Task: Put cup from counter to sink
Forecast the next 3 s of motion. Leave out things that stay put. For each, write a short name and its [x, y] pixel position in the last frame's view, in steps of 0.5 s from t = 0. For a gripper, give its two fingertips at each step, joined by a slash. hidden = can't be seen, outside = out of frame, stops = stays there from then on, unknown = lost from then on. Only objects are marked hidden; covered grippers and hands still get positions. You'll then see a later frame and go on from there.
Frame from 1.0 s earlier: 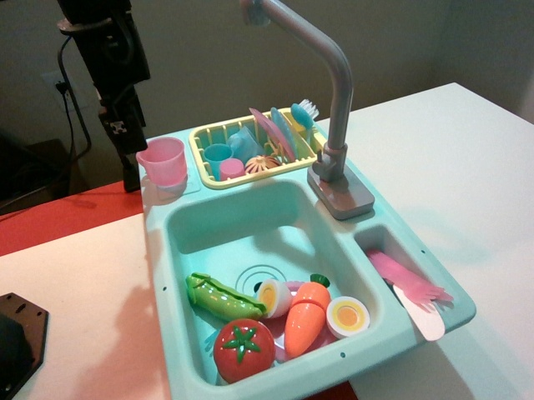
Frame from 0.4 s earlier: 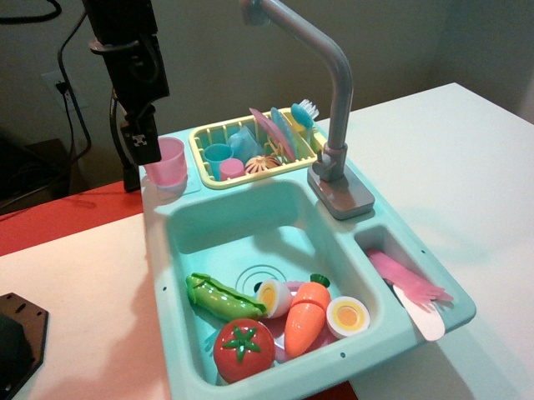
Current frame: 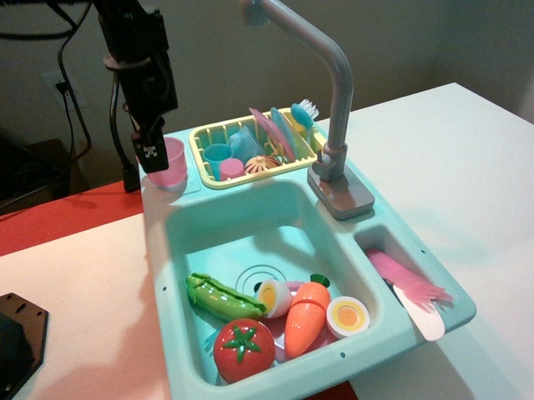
pink cup: [164, 162] [158, 165] [149, 168] [194, 149] [246, 195] [240, 236] [231, 258]
black robot gripper: [157, 171]/[150, 158] [155, 188]/[148, 170] [153, 186]/[148, 173] [198, 168]/[191, 157] [244, 228]/[241, 205] [235, 267]/[233, 243] [225, 276]/[224, 254]

